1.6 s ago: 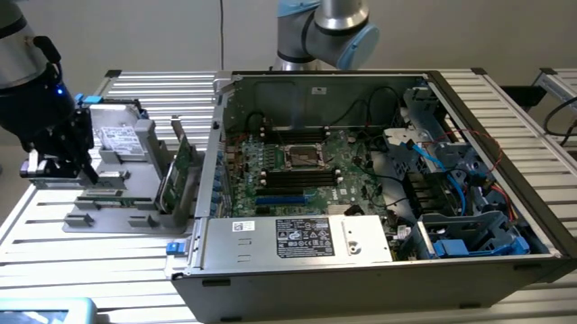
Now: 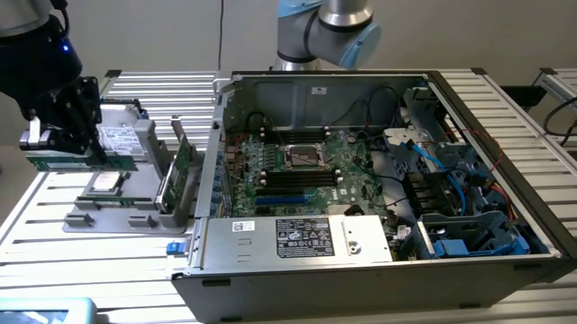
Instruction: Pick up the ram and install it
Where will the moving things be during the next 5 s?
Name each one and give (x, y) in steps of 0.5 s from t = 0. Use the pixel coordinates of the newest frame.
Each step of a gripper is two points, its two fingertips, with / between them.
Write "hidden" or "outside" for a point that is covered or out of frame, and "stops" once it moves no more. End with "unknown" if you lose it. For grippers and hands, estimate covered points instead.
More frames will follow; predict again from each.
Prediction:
green RAM stick: (82, 164) (95, 159) (107, 154) (120, 150) (133, 145) (149, 142) (167, 140) (185, 137) (204, 136) (223, 136) (242, 136)
gripper: (99, 161)/(98, 163) (109, 156)/(109, 158) (123, 153)/(122, 155) (136, 148)/(135, 150) (151, 142)/(150, 143) (168, 138)/(168, 139) (186, 135)/(186, 137) (205, 134)/(204, 136) (223, 134)/(223, 135) (242, 133)/(242, 135) (260, 134)/(260, 135)

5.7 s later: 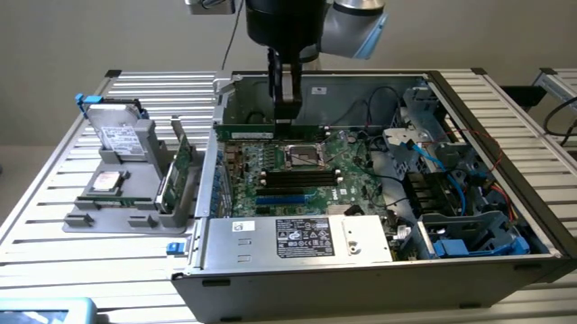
green RAM stick: (267, 133) (281, 130) (291, 126) (294, 120) (297, 115) (300, 110) (300, 110) (300, 110) (300, 111) stops
gripper: (283, 131)/(283, 132) (298, 128)/(298, 129) (308, 123)/(308, 125) (312, 117)/(313, 118) (313, 112)/(313, 114) (313, 107)/(313, 108) (313, 104)/(313, 105) (313, 104)/(313, 105) (313, 108)/(313, 109) stops

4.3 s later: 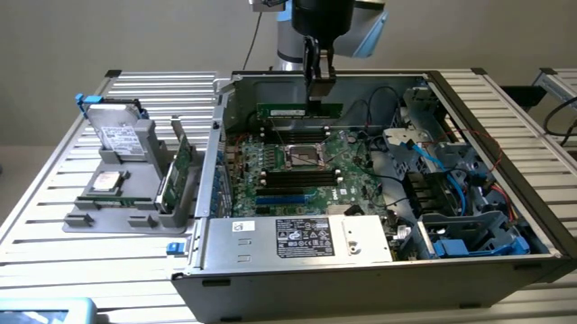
green RAM stick: (300, 111) (301, 114) (301, 117) (302, 120) (302, 123) (302, 126) (301, 130) (301, 133) (302, 137) stops
gripper: (312, 108)/(312, 110) (311, 109)/(312, 110) (311, 114)/(312, 115) (314, 118)/(314, 119) (313, 121)/(314, 123) (313, 125)/(313, 126) (313, 129)/(313, 130) (313, 132)/(314, 134) (314, 136)/(314, 137) stops

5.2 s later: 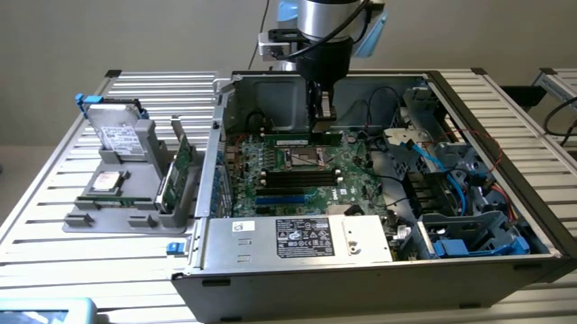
green RAM stick: (303, 140) (303, 143) (304, 145) (305, 148) (305, 150) (304, 153) (304, 154) (304, 156) (304, 159) (304, 162) (304, 164)
gripper: (314, 139)/(315, 140) (315, 141)/(315, 142) (315, 144)/(316, 145) (316, 147)/(316, 148) (316, 149)/(316, 150) (315, 151)/(316, 153) (315, 153)/(315, 154) (315, 155)/(315, 156) (315, 158)/(315, 159) (314, 160)/(315, 162) (315, 163)/(315, 164)

